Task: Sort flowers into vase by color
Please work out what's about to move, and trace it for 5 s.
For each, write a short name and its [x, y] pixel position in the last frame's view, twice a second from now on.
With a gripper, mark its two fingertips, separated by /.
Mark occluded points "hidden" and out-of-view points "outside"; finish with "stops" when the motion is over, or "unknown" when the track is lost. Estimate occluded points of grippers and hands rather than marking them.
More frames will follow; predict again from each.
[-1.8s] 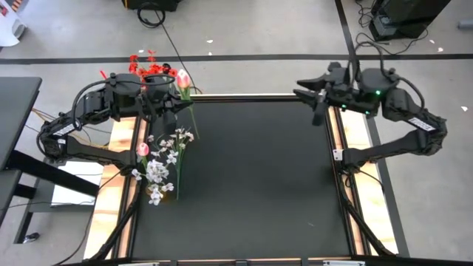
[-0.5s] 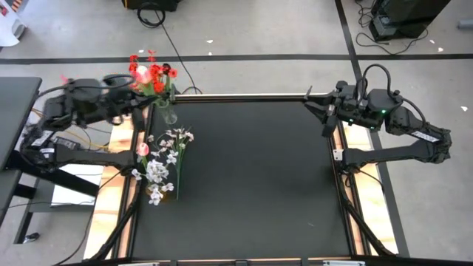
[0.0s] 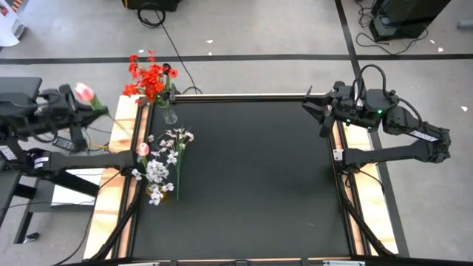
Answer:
pink tulip: [98, 106] [97, 138] [111, 153] [125, 157] [135, 159] [136, 167] [133, 171] [127, 171] stops
robot's left gripper: [111, 110]/[111, 110] [106, 143]/[106, 143] [119, 158]/[119, 159] [131, 161]/[131, 161] [140, 160]/[140, 161] [139, 162]/[136, 169] [137, 163]/[130, 177] [133, 161]/[126, 176] [135, 141]/[131, 158] [151, 122]/[151, 137] [174, 104]/[179, 112]

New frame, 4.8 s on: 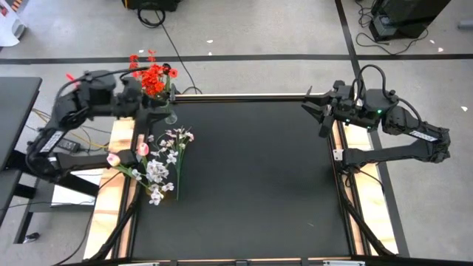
pale pink flower bunch: [178, 151] [178, 151] [178, 151] [178, 151] [178, 151] [178, 151] [178, 151] [184, 150] [197, 149] [216, 138] [233, 122]
robot's left gripper: [167, 104]/[171, 115] [182, 106]/[190, 111] [170, 115]/[180, 121] [180, 123]/[190, 131] [196, 129]/[207, 137] [179, 146]/[191, 151] [174, 158]/[186, 162] [180, 159]/[183, 160] [192, 160]/[193, 160] [213, 151]/[213, 151] [226, 135]/[226, 136]
robot's right gripper: [301, 105]/[304, 97] [288, 93]/[291, 89] [233, 125]/[237, 123] [227, 127]/[233, 127] [262, 117]/[269, 115] [272, 117]/[279, 115] [273, 116]/[279, 114] [272, 117]/[279, 114] [269, 117]/[276, 115] [263, 129]/[268, 126] [241, 139]/[245, 134]

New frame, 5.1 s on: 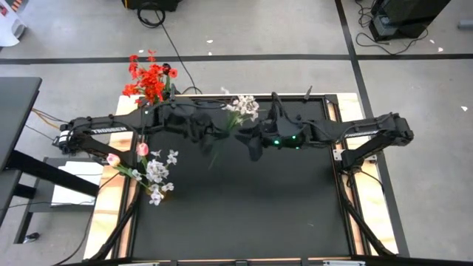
pale pink flower bunch: [236, 118] [236, 121] [238, 120] [253, 107] [268, 100] [252, 109] [243, 113] [234, 102] [210, 95] [176, 92] [143, 89]
robot's left gripper: [228, 135]/[228, 135] [230, 140]/[230, 141] [228, 139]/[228, 146] [227, 137]/[228, 148] [229, 130]/[230, 141] [235, 130]/[234, 138] [237, 133]/[236, 139] [235, 132]/[235, 132] [212, 109]/[212, 110] [170, 98]/[170, 98] [151, 107]/[151, 107]
robot's right gripper: [236, 136]/[240, 131] [223, 134]/[226, 129] [226, 131]/[226, 130] [236, 118]/[236, 117] [250, 113]/[250, 112] [237, 122]/[237, 121] [230, 127]/[230, 126] [233, 127]/[233, 120] [267, 112]/[269, 104] [279, 106]/[281, 97] [277, 107]/[279, 98]

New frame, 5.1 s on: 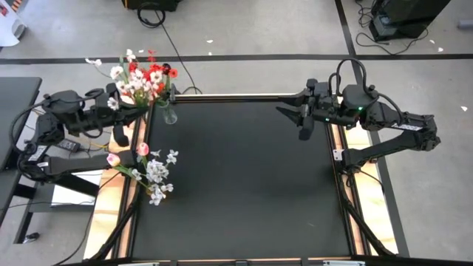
pale pink flower bunch: [136, 89] [127, 93] [130, 96] [94, 109] [80, 139] [90, 141] [92, 143] [84, 147] [76, 149] [98, 156] [88, 150]
robot's left gripper: [149, 108]/[149, 109] [140, 111]/[140, 111] [151, 114]/[151, 114] [124, 123]/[124, 124] [105, 157]/[105, 157] [118, 161]/[118, 162] [117, 155]/[117, 156] [110, 161]/[110, 161] [109, 162]/[109, 163] [118, 169]/[118, 169] [101, 157]/[101, 157]

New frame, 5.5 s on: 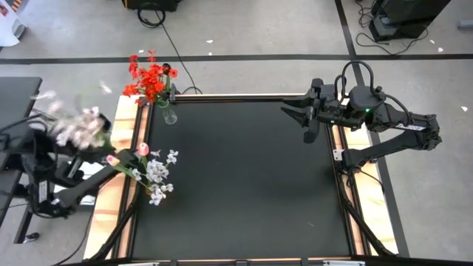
pink tulip: [127, 171] [127, 171] [127, 171] [127, 171] [132, 167] [137, 167] [135, 166] [138, 166] [142, 167] [141, 168] [146, 168]
pale pink flower bunch: [82, 132] [31, 157] [77, 107] [102, 146] [112, 171] [124, 169] [126, 163] [135, 161] [141, 169] [133, 165] [144, 175]
white blossom stem: [156, 176] [156, 176] [156, 176] [156, 176] [155, 181] [157, 191] [157, 191] [157, 191] [156, 193] [149, 199] [150, 199]
pink tulip: [146, 163] [146, 163] [146, 163] [146, 163] [149, 163] [160, 169] [160, 169] [161, 170] [161, 173] [162, 180] [162, 180]
robot's left gripper: [113, 148]/[113, 148] [68, 178]/[68, 178] [110, 130]/[110, 130] [123, 162]/[123, 163] [126, 186]/[125, 186] [137, 183]/[136, 184] [136, 166]/[135, 167] [144, 169]/[144, 169] [142, 183]/[141, 183] [138, 181]/[138, 181] [146, 187]/[145, 188]

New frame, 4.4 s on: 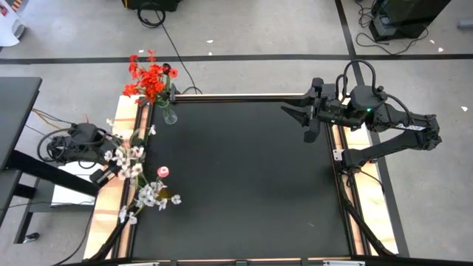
pink tulip: [140, 168] [145, 168] [144, 167] [143, 166] [141, 167] [138, 165] [135, 164] [133, 163] [133, 163] [132, 163] [129, 160]
pale pink flower bunch: [131, 163] [142, 173] [143, 176] [141, 182] [139, 187] [136, 186] [134, 185] [133, 185] [134, 185] [136, 185] [139, 183]
robot's left gripper: [139, 179]/[138, 180] [145, 187]/[144, 188] [146, 187]/[145, 188] [151, 184]/[139, 193] [145, 180]/[133, 188] [141, 180]/[136, 184] [135, 173]/[126, 180] [137, 169]/[125, 179] [137, 171]/[126, 181] [140, 167]/[131, 178] [143, 166]/[136, 177]

